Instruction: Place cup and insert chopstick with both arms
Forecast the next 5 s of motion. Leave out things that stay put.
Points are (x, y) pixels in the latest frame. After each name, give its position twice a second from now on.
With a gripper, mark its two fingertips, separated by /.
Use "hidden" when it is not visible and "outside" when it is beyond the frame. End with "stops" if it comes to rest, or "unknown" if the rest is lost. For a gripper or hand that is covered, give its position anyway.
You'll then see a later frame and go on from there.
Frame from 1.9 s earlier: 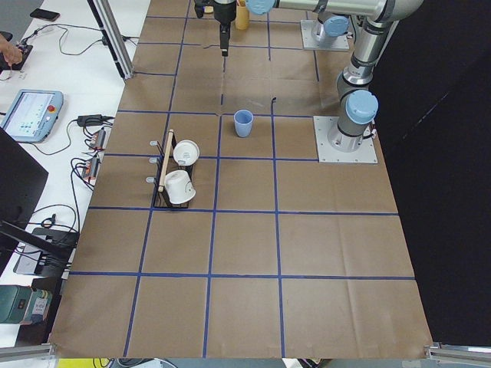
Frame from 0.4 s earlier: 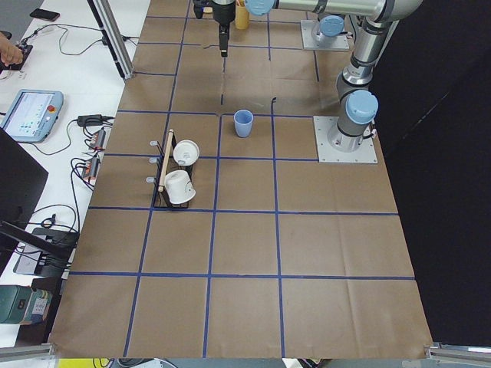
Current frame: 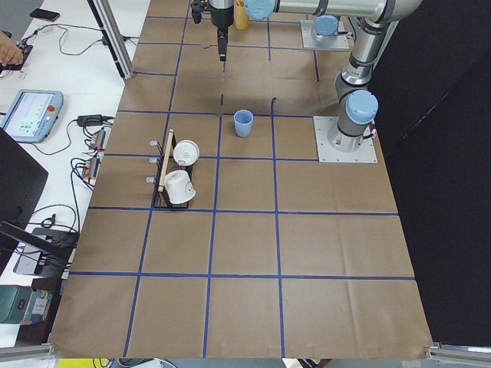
light blue cup: (243, 123) (243, 123) (243, 123) (243, 123) (243, 123) (243, 123) (243, 123) (239, 118) (235, 112) (230, 102) (226, 87)
robot's left gripper: (223, 61)/(224, 46) (224, 72)/(224, 56) (230, 101)/(231, 84) (231, 119)/(232, 102) (238, 129)/(239, 113) (240, 134)/(242, 118) (241, 132)/(241, 123) (240, 127)/(240, 127) (237, 122)/(237, 121) (231, 102)/(231, 101) (226, 81)/(226, 81)

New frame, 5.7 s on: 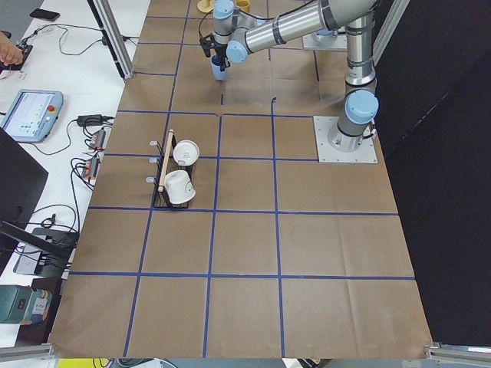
pink chopstick: hidden hidden hidden hidden hidden (224, 28) (223, 33) (221, 37) (220, 44) (218, 51) (218, 53)
robot's left gripper: (223, 71)/(223, 71) (225, 72)/(225, 71) (225, 73)/(220, 62) (219, 64)/(213, 50) (217, 54)/(213, 40) (224, 52)/(224, 37) (227, 52)/(227, 36) (228, 51)/(228, 36) stops
robot's right gripper: outside outside outside outside outside outside (222, 7)/(222, 7) (220, 15)/(220, 15) (220, 25)/(220, 24) (216, 30)/(217, 29) (212, 33)/(217, 30)

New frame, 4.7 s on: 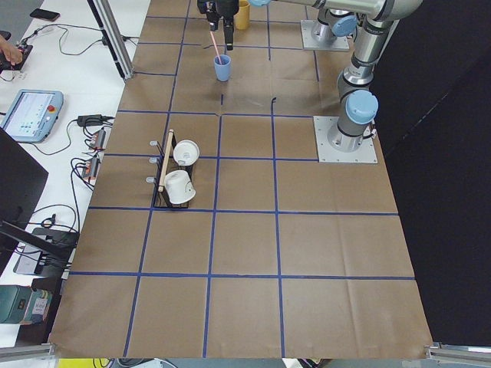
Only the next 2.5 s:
robot's right gripper: (214, 31)/(216, 30) (210, 31)/(217, 27) (217, 9)/(221, 2) outside outside outside

